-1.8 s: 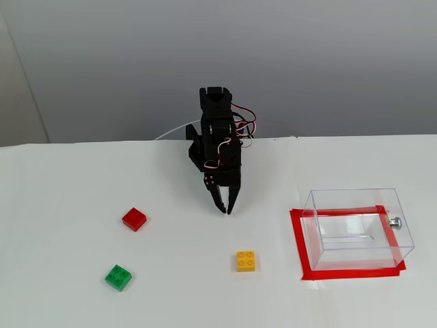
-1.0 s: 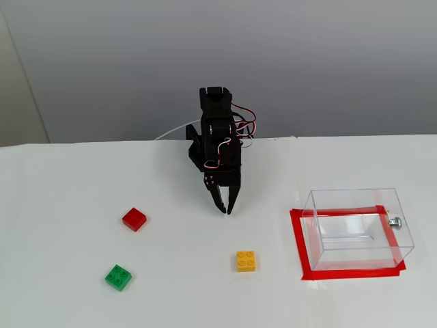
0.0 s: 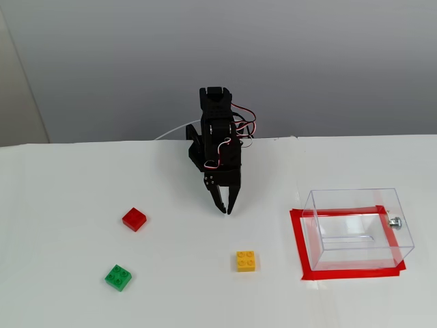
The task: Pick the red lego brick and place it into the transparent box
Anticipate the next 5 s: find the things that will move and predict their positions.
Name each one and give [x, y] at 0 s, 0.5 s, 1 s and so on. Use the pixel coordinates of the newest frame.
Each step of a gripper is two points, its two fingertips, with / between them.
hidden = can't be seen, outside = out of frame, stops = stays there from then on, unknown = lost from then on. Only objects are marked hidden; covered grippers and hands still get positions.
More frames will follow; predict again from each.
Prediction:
gripper: [226, 217]/[226, 217] [226, 217]/[226, 217] [222, 220]/[222, 220] [211, 214]/[211, 214] [189, 210]/[189, 209] [168, 198]/[168, 198] [146, 207]/[146, 207] [145, 210]/[138, 204] [145, 214]/[130, 199] [144, 218]/[129, 204] [146, 221]/[131, 206]

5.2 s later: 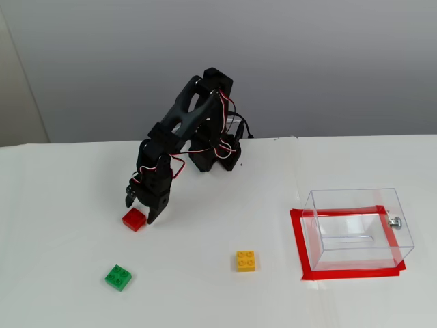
red lego brick: [134, 219] [134, 219] [134, 219] [134, 219] [134, 220] [135, 221] [137, 219] [145, 214] [173, 211] [221, 206] [264, 198]
gripper: [149, 223]/[133, 209] [142, 228]/[126, 213] [146, 225]/[130, 211] [147, 225]/[131, 211] [146, 225]/[131, 211] [145, 224]/[136, 215] [139, 222]/[129, 213] [151, 218]/[140, 209] [180, 218]/[166, 212] [228, 213]/[210, 212] [285, 198]/[268, 204]

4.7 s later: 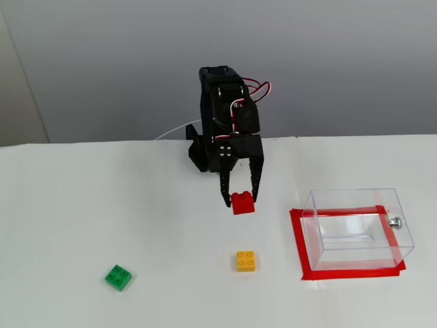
red lego brick: [242, 203] [278, 195] [314, 187] [340, 186] [349, 195] [358, 204] [352, 241] [348, 252] stops
gripper: [252, 209]/[234, 212] [304, 187]/[290, 196] [328, 172]/[318, 183] [340, 182]/[331, 193] [359, 189]/[352, 200] [362, 191]/[355, 203] [361, 190]/[347, 214] [362, 191]/[356, 200] [355, 186]/[355, 186] [319, 187]/[319, 187] [265, 186]/[265, 186]

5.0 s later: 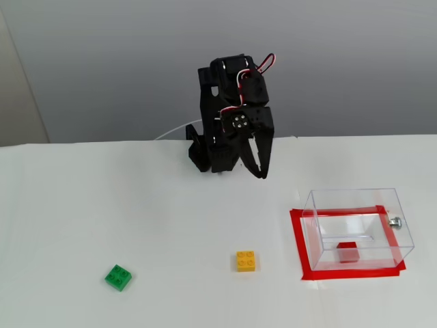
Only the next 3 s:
gripper: [265, 186]/[265, 186] [237, 188]/[237, 188] [227, 201]/[227, 201] [226, 216]/[226, 216] [224, 219]/[224, 219] [223, 211]/[223, 211] [223, 211]/[223, 211]

